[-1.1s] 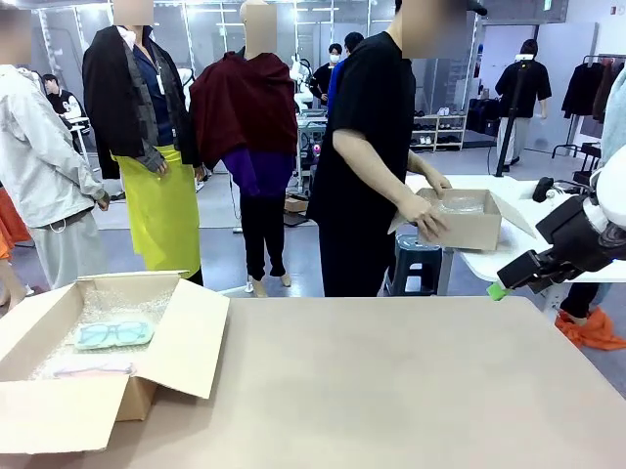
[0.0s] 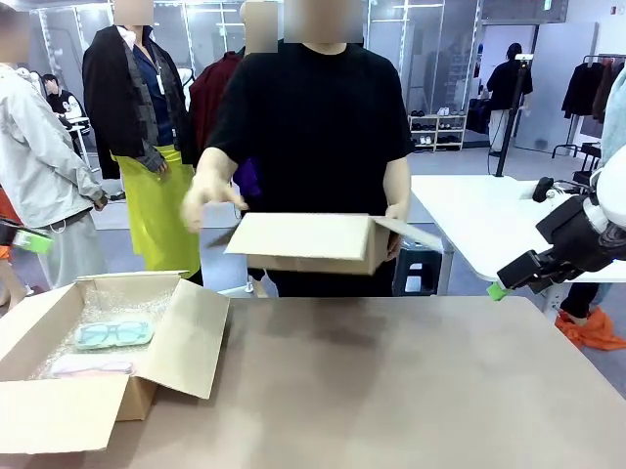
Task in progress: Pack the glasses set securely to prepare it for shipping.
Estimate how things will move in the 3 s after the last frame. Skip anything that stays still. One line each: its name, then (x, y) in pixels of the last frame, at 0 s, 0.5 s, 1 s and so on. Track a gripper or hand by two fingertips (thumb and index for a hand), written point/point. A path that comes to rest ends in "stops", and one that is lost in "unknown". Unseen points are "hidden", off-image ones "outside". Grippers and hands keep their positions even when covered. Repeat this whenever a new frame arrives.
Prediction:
open cardboard box lined with bubble wrap: (317, 243) (301, 302) (293, 339) (293, 343) stops
hand on the left: (246, 207)/(195, 228) (237, 232)/(206, 238) (228, 250)/(210, 245) (231, 261)/(216, 260) (238, 270)/(224, 275) outside outside
hand on the right: (387, 221)/(390, 250) (357, 256)/(365, 267) (339, 277)/(349, 278) (359, 275)/(367, 281) (385, 269)/(389, 277) (399, 255)/(397, 260) (411, 243)/(404, 246)
robot's left gripper: (54, 250)/(51, 241) (124, 285)/(122, 256) (101, 294)/(97, 265) stops

